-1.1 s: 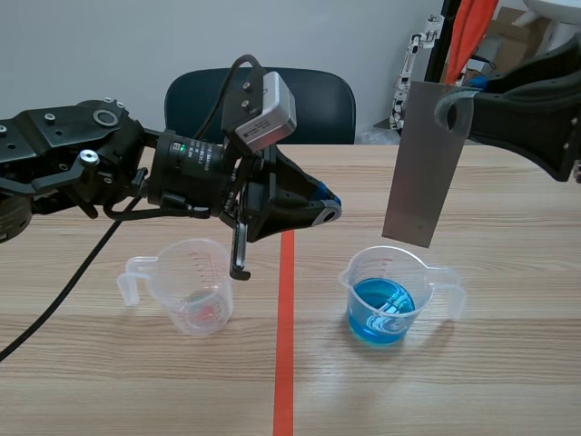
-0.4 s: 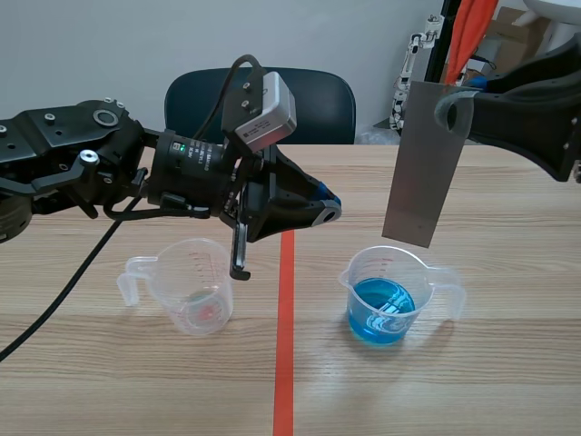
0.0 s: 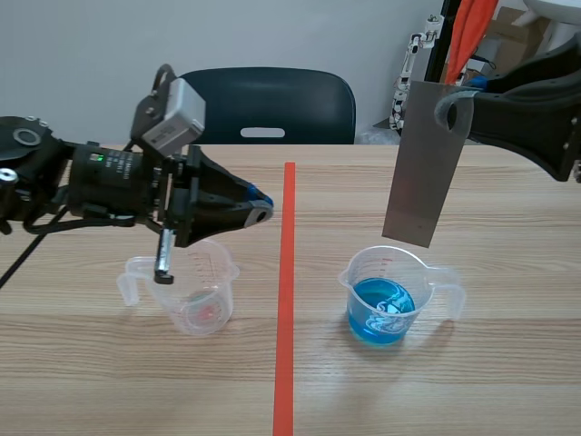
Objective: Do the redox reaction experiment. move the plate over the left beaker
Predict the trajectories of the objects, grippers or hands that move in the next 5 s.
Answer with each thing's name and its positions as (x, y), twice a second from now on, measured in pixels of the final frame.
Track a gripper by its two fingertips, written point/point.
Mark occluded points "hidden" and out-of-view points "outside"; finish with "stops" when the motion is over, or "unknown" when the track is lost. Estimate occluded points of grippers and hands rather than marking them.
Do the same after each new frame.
grey metal plate: (423, 163) (423, 163) (414, 156) (384, 140) (347, 140) (316, 111) (282, 117) (233, 160) (177, 158) (141, 157) (130, 155)
robot's left gripper: (269, 208)/(269, 208) (37, 209)/(37, 209) outside outside (33, 399)/(33, 399) (42, 408)/(42, 408) (30, 426)/(30, 426) (4, 425)/(16, 430) outside/(60, 423) outside/(64, 423) outside/(64, 421)
robot's right gripper: (453, 108)/(453, 107) (453, 107)/(453, 107) (452, 107)/(452, 107) (406, 96)/(406, 95) (372, 95)/(372, 95) (335, 61)/(335, 61) (290, 62)/(290, 61) (232, 112)/(232, 111) (155, 99)/(156, 98) (128, 103)/(128, 103) (117, 101)/(118, 101)

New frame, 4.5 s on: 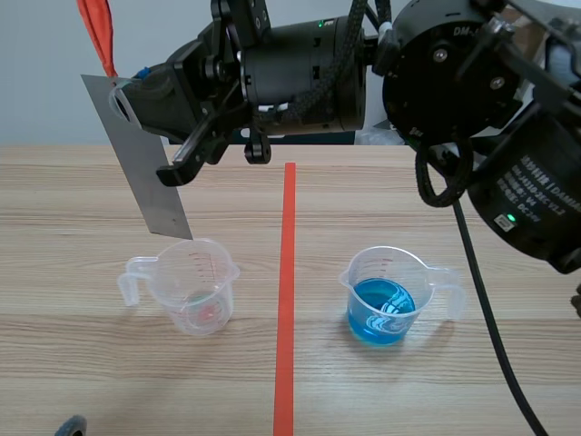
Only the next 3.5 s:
grey metal plate: (142, 157) (131, 155) (120, 153) stops
robot's right gripper: (129, 101)/(130, 101) (119, 102)/(120, 102) (99, 93)/(100, 92) (101, 95)/(101, 95) stops

